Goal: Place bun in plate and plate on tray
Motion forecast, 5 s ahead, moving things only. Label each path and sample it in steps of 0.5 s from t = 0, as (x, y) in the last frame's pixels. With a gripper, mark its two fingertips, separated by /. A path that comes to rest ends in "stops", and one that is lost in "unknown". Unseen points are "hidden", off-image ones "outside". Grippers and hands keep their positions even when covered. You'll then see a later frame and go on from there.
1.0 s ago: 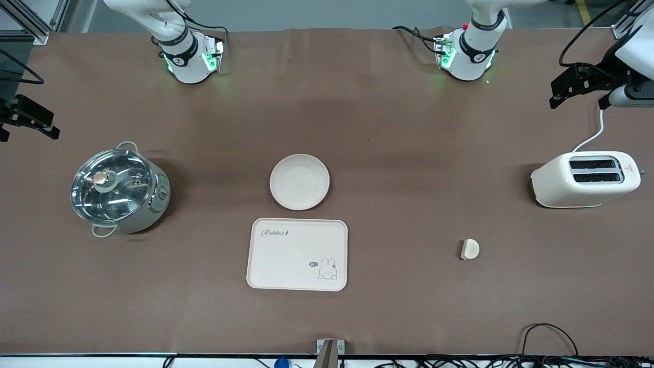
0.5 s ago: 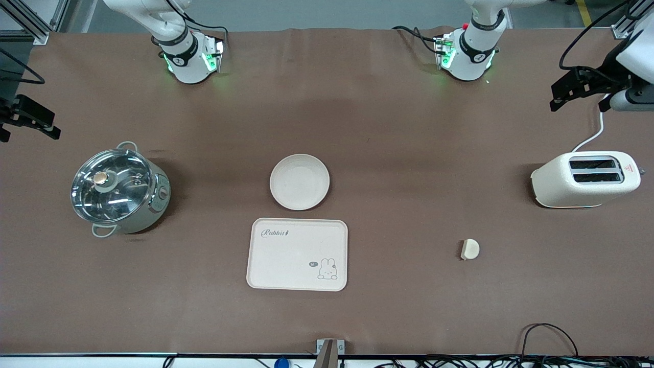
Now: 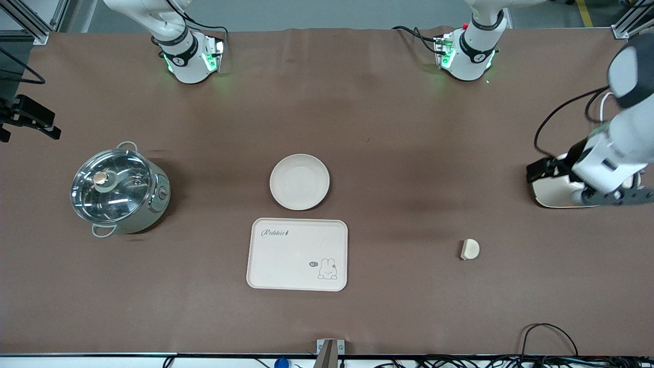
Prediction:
small white bun: (470, 249) (470, 249) (470, 249) (470, 249) (470, 249) (457, 246) (422, 237) (355, 203) hidden hidden (310, 167)
robot's left gripper: (530, 179)/(569, 179) (500, 223)/(532, 223) (475, 239)/(502, 239) (469, 246)/(491, 246) (467, 250)/(482, 250) (466, 251)/(468, 251) (422, 234)/(424, 234) (352, 199)/(355, 199) (306, 170)/(310, 169) (293, 176)/(310, 171) (315, 205)/(341, 194)
robot's right gripper: (11, 138)/(57, 136) (14, 137)/(60, 135) (27, 138)/(70, 134) (53, 139)/(95, 132) (96, 156)/(131, 148) (130, 165)/(162, 157) (137, 175)/(168, 169) (143, 181)/(173, 175) (183, 182)/(210, 176) (216, 184)/(240, 181) (257, 189)/(281, 185)

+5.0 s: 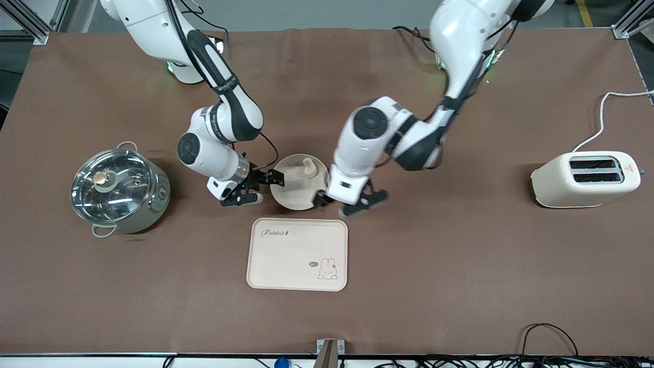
small white bun: (310, 167) (310, 167) (313, 166) (319, 182) (324, 214) (320, 227) (316, 238) (314, 244) stops
round cream plate: (299, 182) (299, 182) (303, 181) (307, 196) (307, 227) (303, 238) (299, 248) (296, 254) stops
robot's left gripper: (321, 209)/(348, 197) (423, 227)/(456, 215) (524, 191)/(565, 182) (547, 139)/(595, 133) (568, 121)/(617, 118) (569, 125)/(617, 122) (563, 128)/(609, 125) (552, 121)/(598, 120) (547, 118)/(593, 118) (540, 117)/(586, 118) (540, 117)/(585, 118)
robot's right gripper: (259, 189)/(282, 185) (264, 185)/(282, 183) (276, 182)/(281, 181) (286, 181)/(288, 180) (282, 217)/(284, 217) (271, 238)/(272, 239) (271, 240)/(276, 242) (266, 238)/(282, 244) (202, 226)/(220, 230) (75, 178)/(108, 180) outside/(37, 126)

